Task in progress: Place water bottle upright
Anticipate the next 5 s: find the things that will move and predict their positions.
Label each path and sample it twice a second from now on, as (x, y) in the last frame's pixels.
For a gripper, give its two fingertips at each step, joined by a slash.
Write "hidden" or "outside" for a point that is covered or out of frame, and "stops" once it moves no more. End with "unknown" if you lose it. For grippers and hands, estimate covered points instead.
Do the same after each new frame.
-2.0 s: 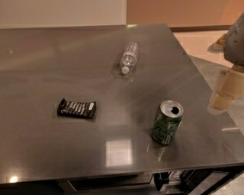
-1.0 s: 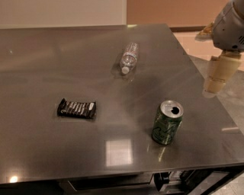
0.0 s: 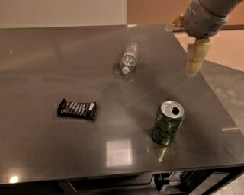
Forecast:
robot gripper: (166, 29)/(191, 75) (150, 32)/(180, 72) (135, 33)/(170, 69) (123, 38)/(162, 68) (117, 44)/(158, 67) (113, 50)/(155, 68) (111, 54)/(154, 68) (109, 58)/(150, 68) (109, 61)/(145, 68) (115, 63)/(138, 67) (116, 60)/(134, 64)

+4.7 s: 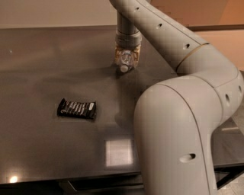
clear plastic water bottle: (127, 58) (127, 52) (126, 47) (127, 51) (127, 55) (127, 58) (124, 60) (122, 63) (122, 66) (122, 69) (122, 73)
robot gripper: (117, 64)/(135, 67) (115, 57)/(133, 62) (113, 51)/(132, 58) (114, 48)/(128, 60) (116, 46)/(125, 62) (116, 42)/(121, 63) (117, 43)/(120, 63) (118, 45)/(120, 64) (120, 47)/(121, 66) (121, 51)/(121, 69) (122, 56)/(121, 73)

